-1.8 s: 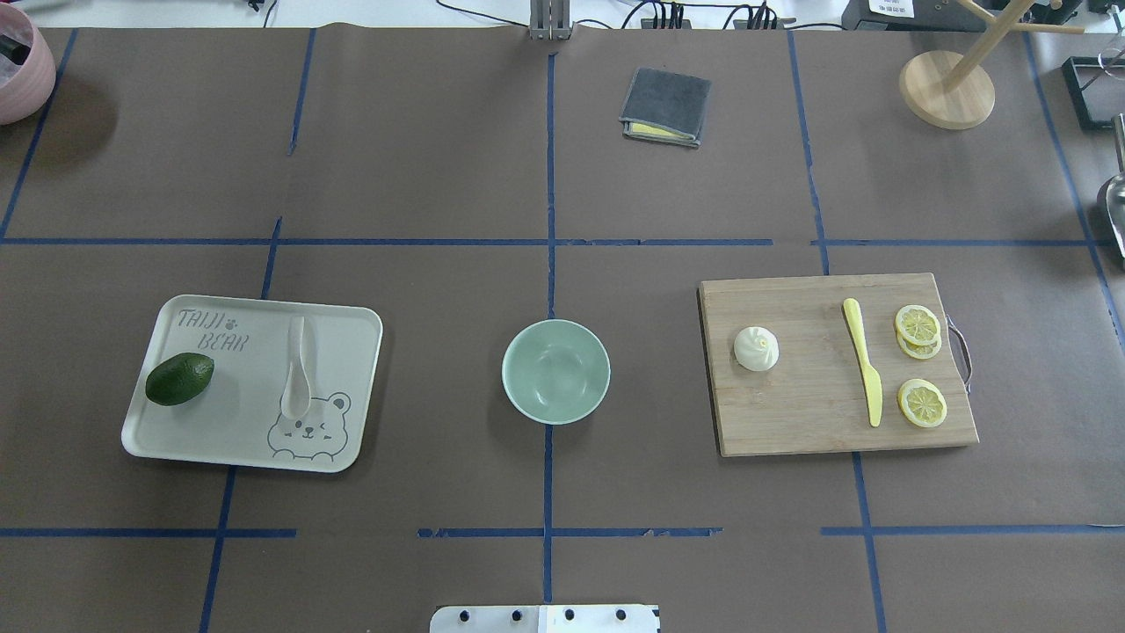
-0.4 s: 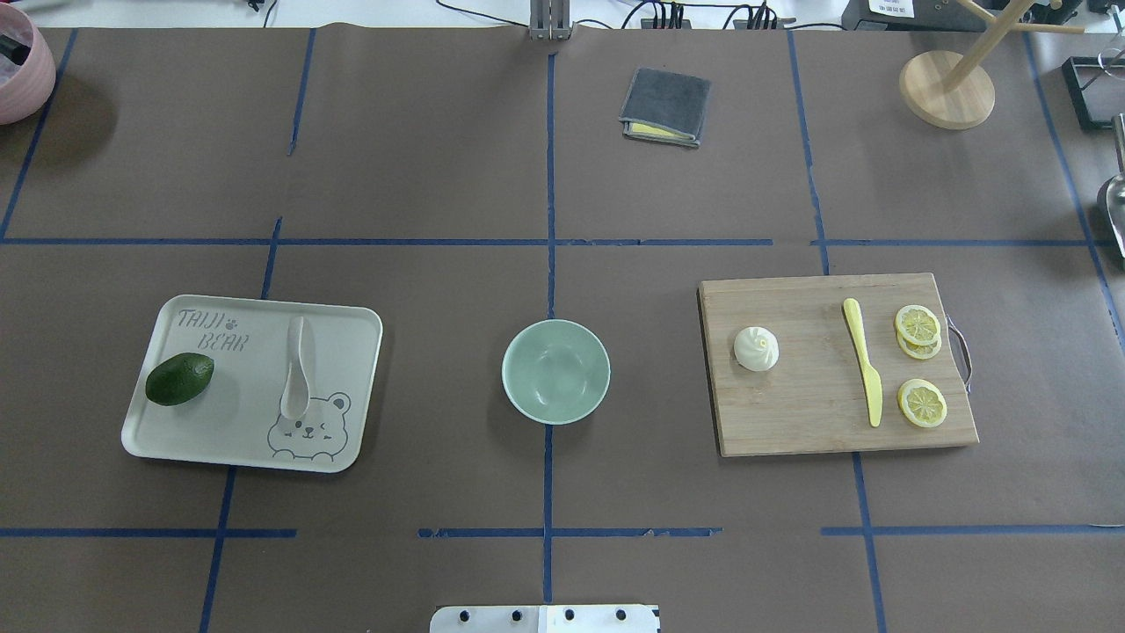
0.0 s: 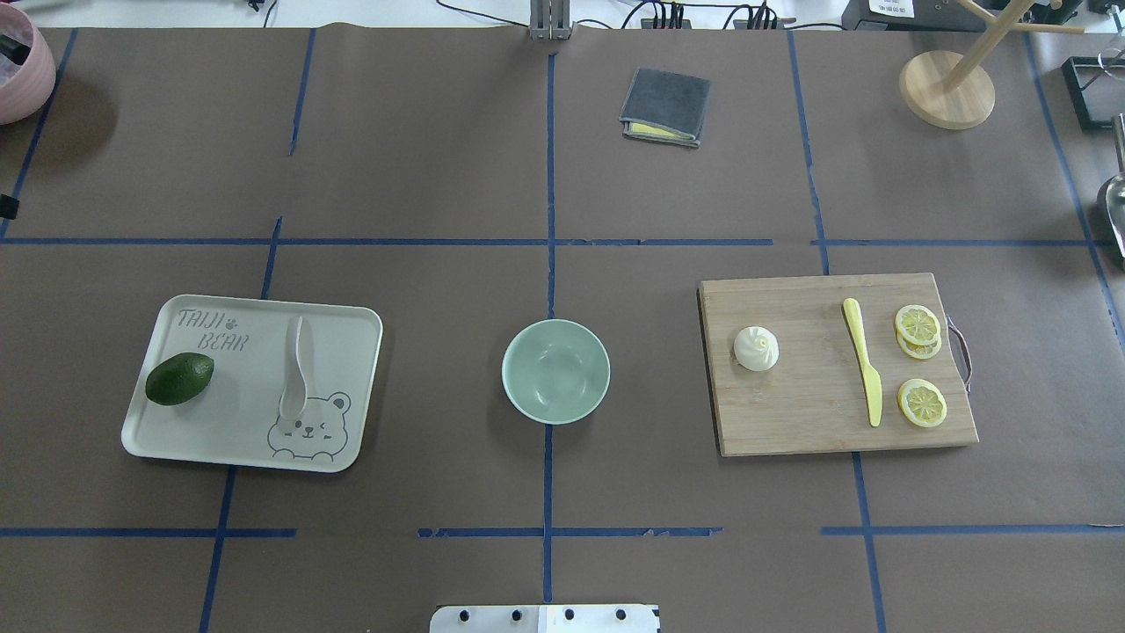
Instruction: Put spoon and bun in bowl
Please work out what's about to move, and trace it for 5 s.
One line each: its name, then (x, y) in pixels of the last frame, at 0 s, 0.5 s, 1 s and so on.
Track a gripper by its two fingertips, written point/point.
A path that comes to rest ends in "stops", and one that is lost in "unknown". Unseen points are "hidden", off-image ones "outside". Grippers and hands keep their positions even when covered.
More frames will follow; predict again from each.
white ceramic spoon: (297, 373) (297, 373) (297, 373) (297, 373) (297, 373) (297, 373) (295, 373) (292, 372) (304, 361) (379, 347) (415, 340)
robot's left gripper: (8, 228)/(75, 231) (176, 280)/(240, 273) (240, 307)/(301, 302) (264, 333)/(321, 329) (270, 346)/(320, 344) (276, 352)/(320, 351) (290, 353)/(309, 352) (290, 350)/(302, 350) (316, 332)/(328, 330) (381, 318)/(392, 314) (408, 311)/(419, 306)
robot's right gripper: outside outside outside (1114, 168)/outside (1067, 177)/outside (1023, 187)/(1089, 201) (968, 198)/(1037, 211) (891, 210)/(959, 225) (807, 257)/(872, 272) (749, 323)/(814, 331) (727, 346)/(790, 351)

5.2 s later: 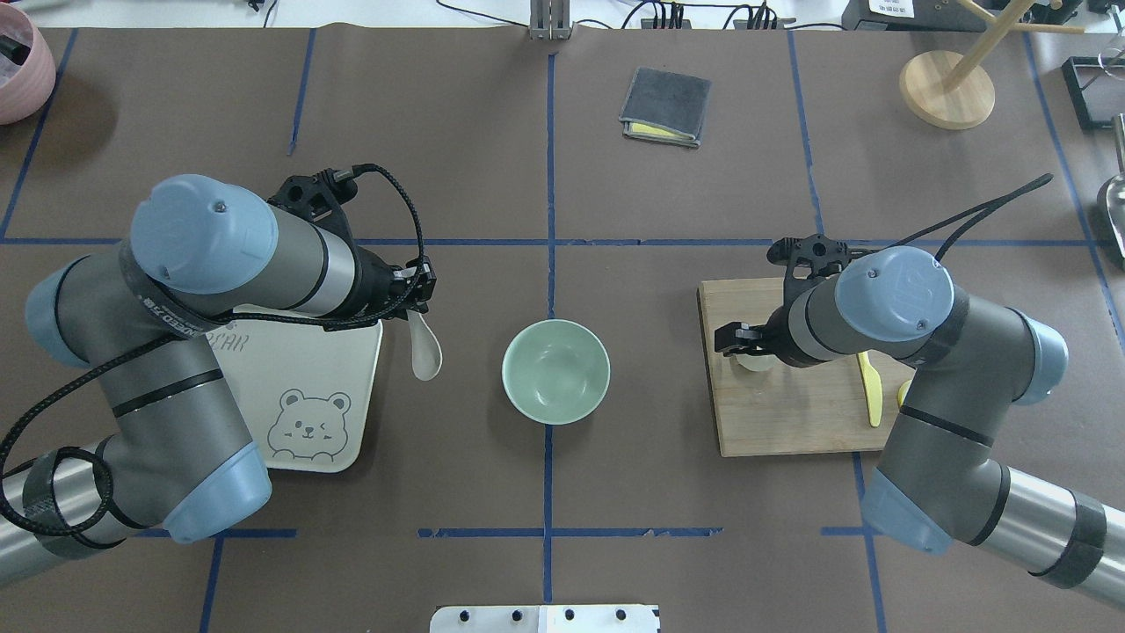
white ceramic spoon: (422, 339) (455, 338) (523, 348) (547, 362) (547, 352) (549, 356) stops
white steamed bun: (756, 348) (757, 348) (762, 343) (765, 329) (751, 321) (700, 317) (632, 337) (587, 361) (583, 366) (579, 370) (577, 373)
robot's left gripper: (410, 310)/(422, 305) (441, 309)/(452, 303) (504, 323)/(515, 316) (533, 342)/(544, 335) (512, 327)/(553, 301) (443, 284)/(503, 250) (334, 226)/(405, 203) (208, 168)/(287, 155) (96, 128)/(181, 127) outside/(34, 122) outside
robot's right gripper: (728, 348)/(790, 353) (739, 347)/(777, 350) (753, 339)/(767, 341) (757, 321)/(770, 323) (747, 316)/(761, 317) (707, 306)/(721, 308) (619, 328)/(633, 330) (568, 355)/(587, 359) (543, 353)/(598, 365) (548, 330)/(615, 346) (659, 288)/(730, 293)

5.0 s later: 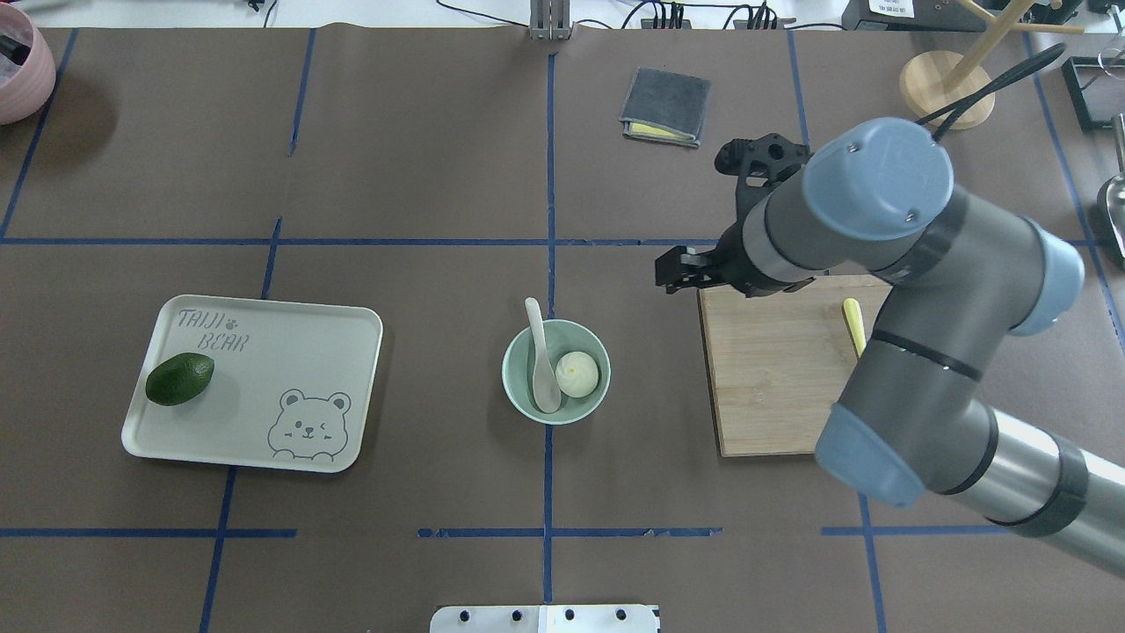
robot's right gripper: (669, 285)/(741, 289) (863, 226)/(934, 220) (1057, 202)/(1123, 192) outside outside outside outside stops

